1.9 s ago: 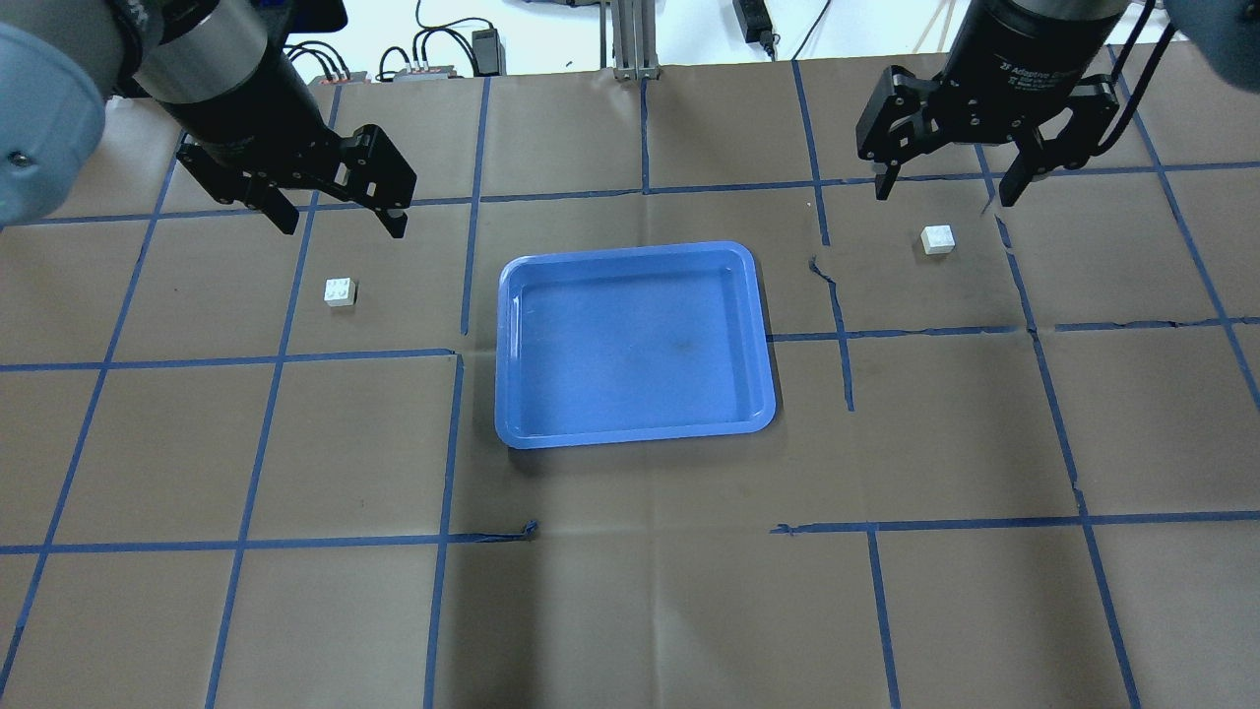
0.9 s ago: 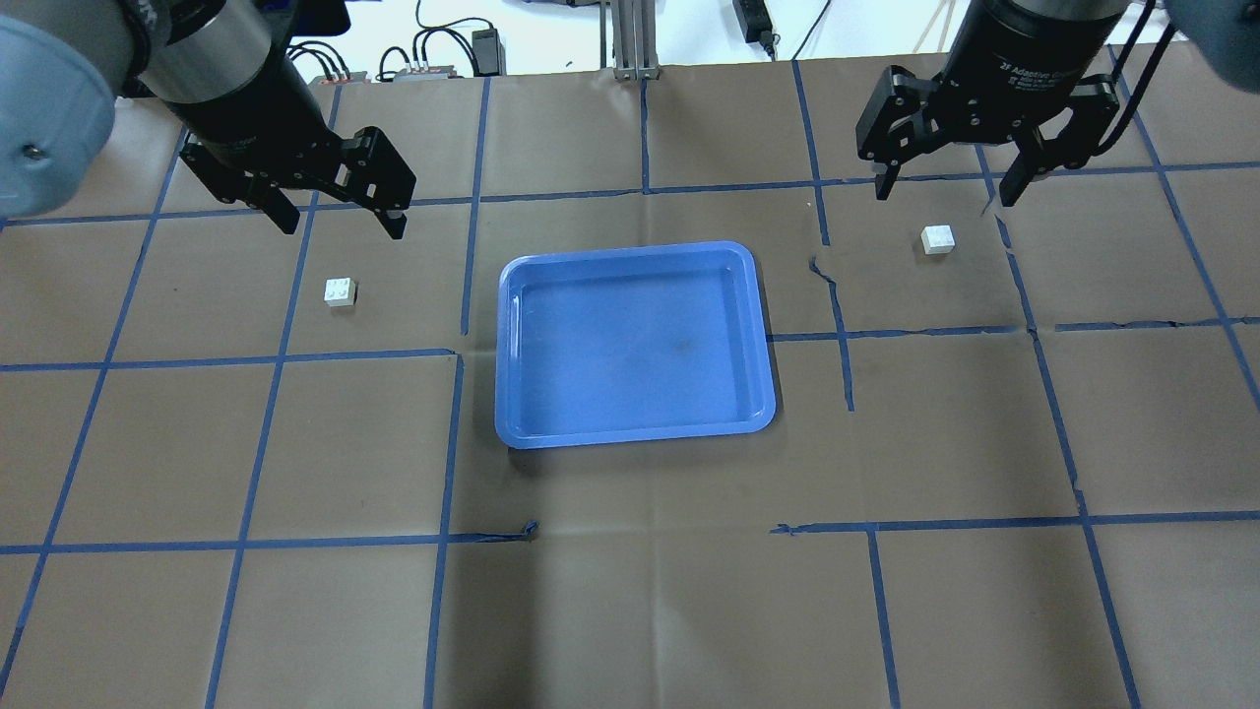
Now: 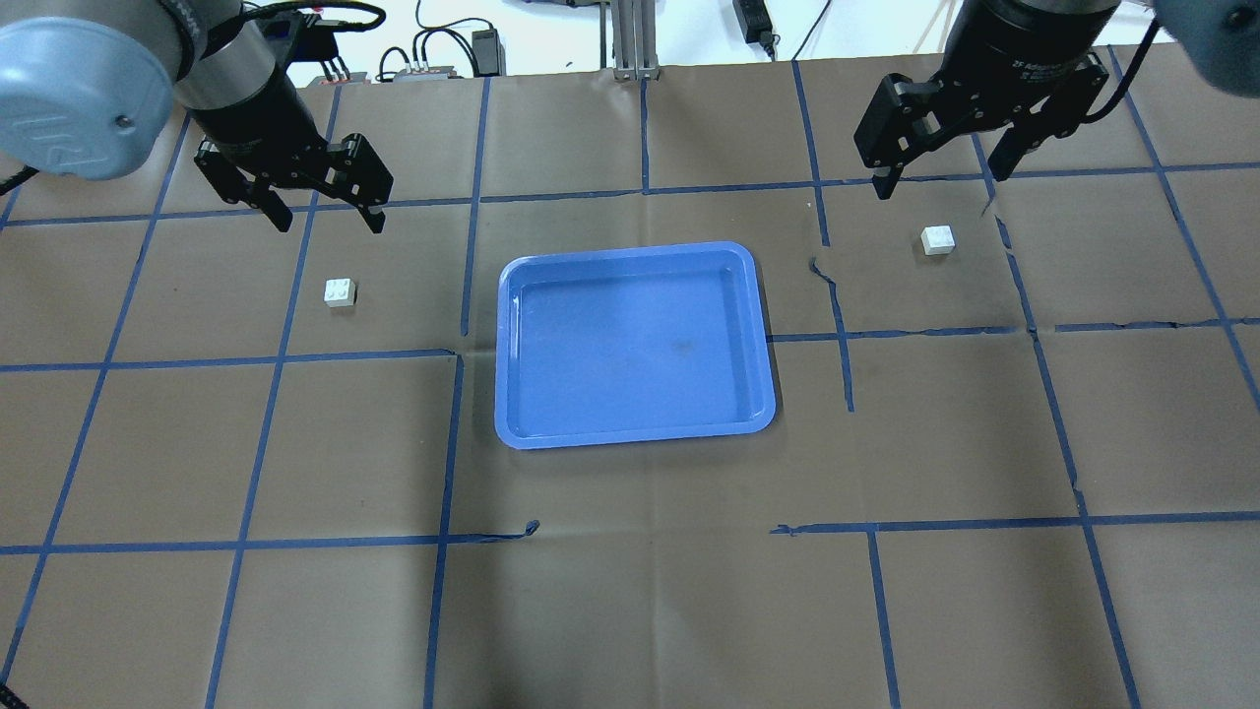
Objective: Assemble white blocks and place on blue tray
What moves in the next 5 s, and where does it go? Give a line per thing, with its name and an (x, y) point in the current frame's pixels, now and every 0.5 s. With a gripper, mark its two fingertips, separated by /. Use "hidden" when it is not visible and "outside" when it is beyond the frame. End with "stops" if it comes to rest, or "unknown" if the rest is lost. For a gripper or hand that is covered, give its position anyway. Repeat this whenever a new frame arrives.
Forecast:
robot's left gripper: (291, 224)/(375, 224) (303, 225)/(374, 222) (293, 249)/(359, 246) (295, 274)/(356, 272) (315, 288)/(359, 286) (335, 285)/(358, 285) (408, 262)/(427, 274) (487, 279)/(493, 300) (560, 317)/(558, 340) (589, 341)/(588, 364) (606, 340)/(606, 364)
robot's right gripper: (883, 191)/(988, 174) (902, 203)/(979, 153) (973, 212)/(993, 143) (1071, 185)/(1051, 117) (1066, 161)/(1042, 100) (1019, 193)/(995, 135) (975, 227)/(957, 170) (954, 255)/(937, 199) (950, 268)/(933, 214) (947, 270)/(931, 221) (941, 260)/(931, 230)

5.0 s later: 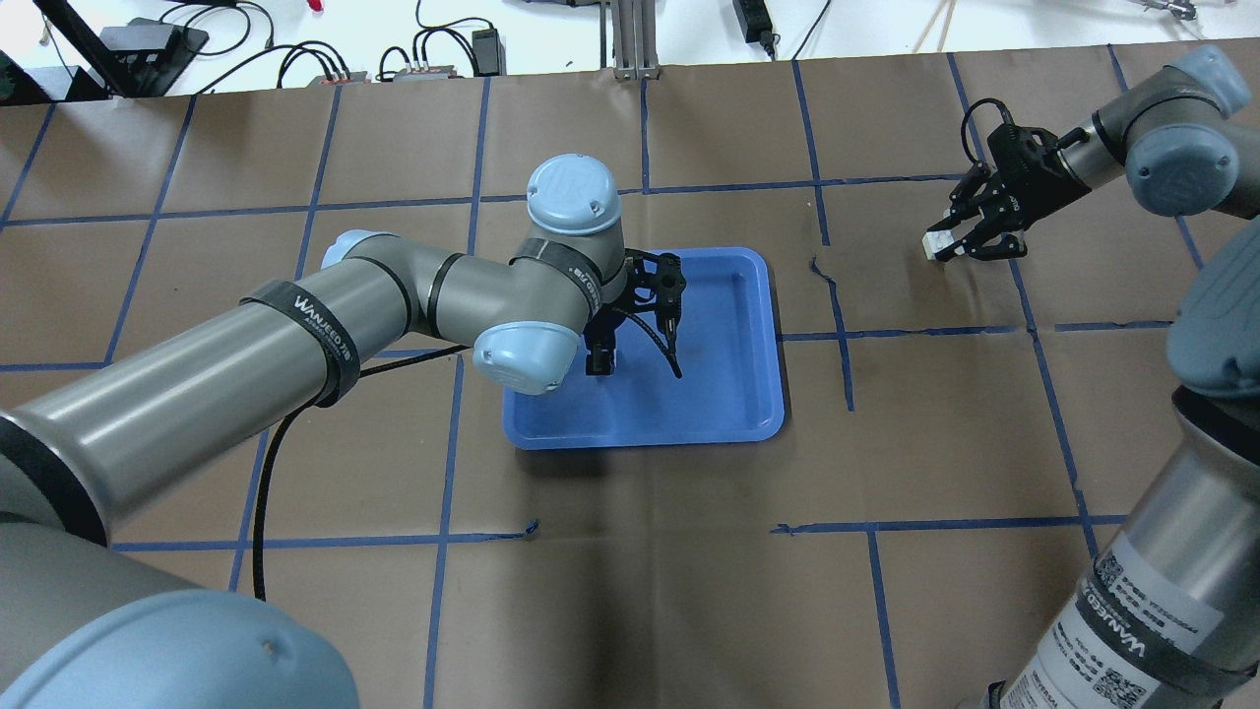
white block: (939, 242) (947, 225) (918, 229) (889, 234) (859, 240) (759, 265) (686, 304) (661, 326) (651, 334) (641, 343) (634, 349)
robot's left gripper: (606, 340)/(606, 363) (613, 323)/(613, 365) (610, 298)/(610, 358) (565, 284)/(570, 350) (474, 276)/(494, 344) (407, 271)/(476, 316) (325, 246)/(422, 253) (295, 241)/(397, 235) (287, 241)/(390, 233) stops
robot's right gripper: (941, 260)/(932, 230) (946, 240)/(940, 218) (962, 209)/(957, 186) (951, 224)/(946, 200) (865, 253)/(863, 228) (747, 281)/(748, 255) (677, 320)/(679, 294) (654, 338)/(656, 314) (641, 351)/(643, 326) (635, 358)/(637, 334) (630, 361)/(632, 336)

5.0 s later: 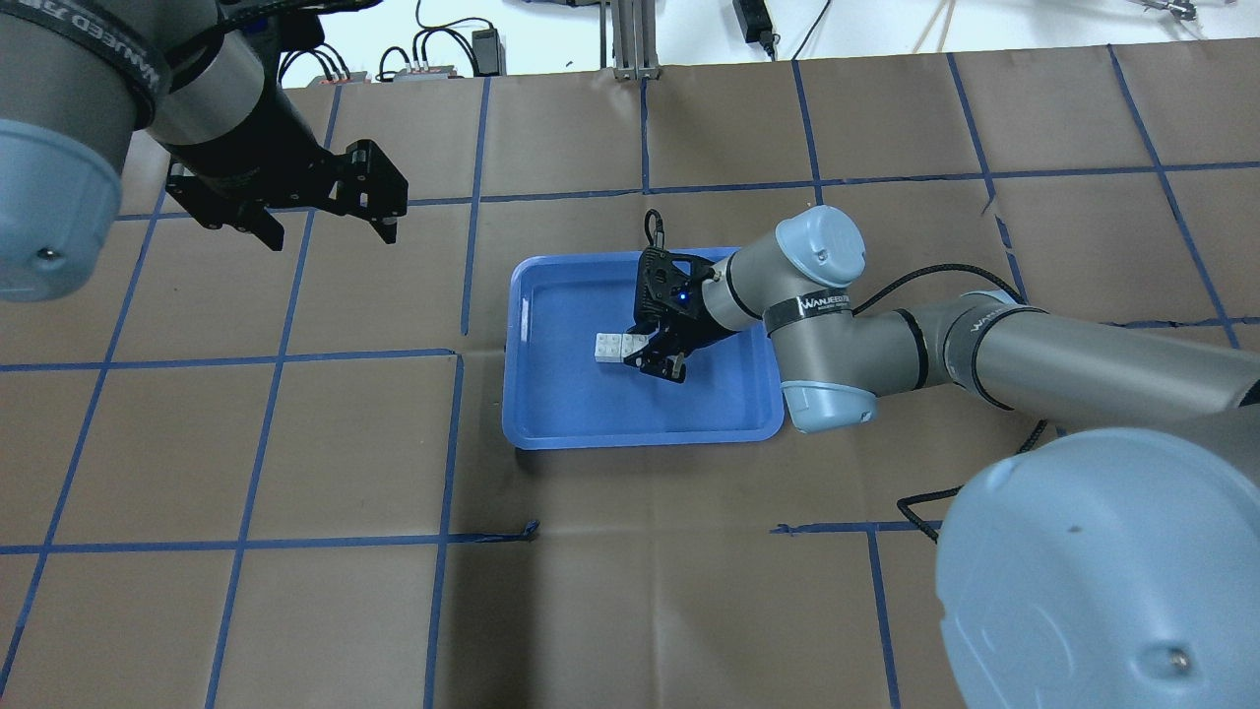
robot's right gripper: (630, 360)/(632, 336) (629, 359)/(632, 335) (629, 361)/(632, 337) (629, 362)/(632, 339) (629, 362)/(632, 338) (629, 362)/(632, 339) (629, 363)/(632, 339) (629, 364)/(632, 339) (629, 370)/(634, 332) (631, 369)/(639, 307) (635, 339)/(649, 276)

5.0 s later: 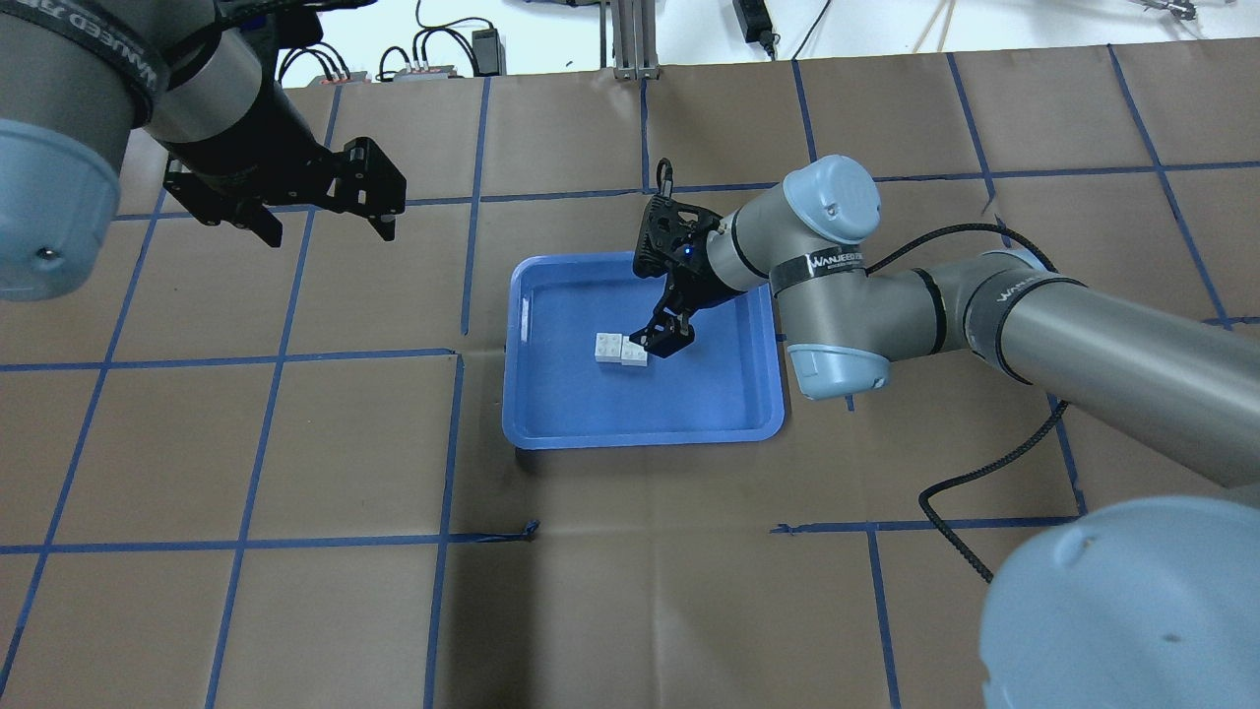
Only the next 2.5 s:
robot's right gripper: (636, 338)/(649, 276) (693, 325)/(716, 265) (767, 297)/(814, 248) (834, 234)/(906, 203) (935, 162)/(1030, 142) (942, 156)/(1056, 155)

